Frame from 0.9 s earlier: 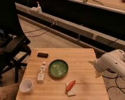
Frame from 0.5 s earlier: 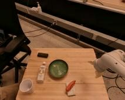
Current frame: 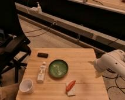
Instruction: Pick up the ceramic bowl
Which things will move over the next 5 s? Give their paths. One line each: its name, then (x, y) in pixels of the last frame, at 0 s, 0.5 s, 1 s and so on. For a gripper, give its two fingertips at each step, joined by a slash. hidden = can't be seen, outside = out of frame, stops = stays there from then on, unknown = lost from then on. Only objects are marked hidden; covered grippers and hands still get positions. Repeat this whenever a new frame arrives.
robot's right gripper: (96, 77)/(89, 62) (96, 77)/(89, 62) (96, 77)/(89, 62) (95, 76)/(88, 62) (89, 75)/(79, 63) (82, 73)/(74, 61) (82, 72)/(74, 60) (80, 73)/(72, 61) (76, 75)/(69, 64) (73, 77)/(65, 67) (73, 77)/(65, 67)

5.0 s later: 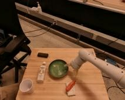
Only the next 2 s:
green ceramic bowl: (58, 69) (58, 69) (58, 66) (59, 61) (59, 57)
robot's right gripper: (73, 77)/(65, 67) (68, 75)/(62, 68) (65, 72)/(63, 70) (64, 68)/(63, 68) (65, 63)/(64, 63)

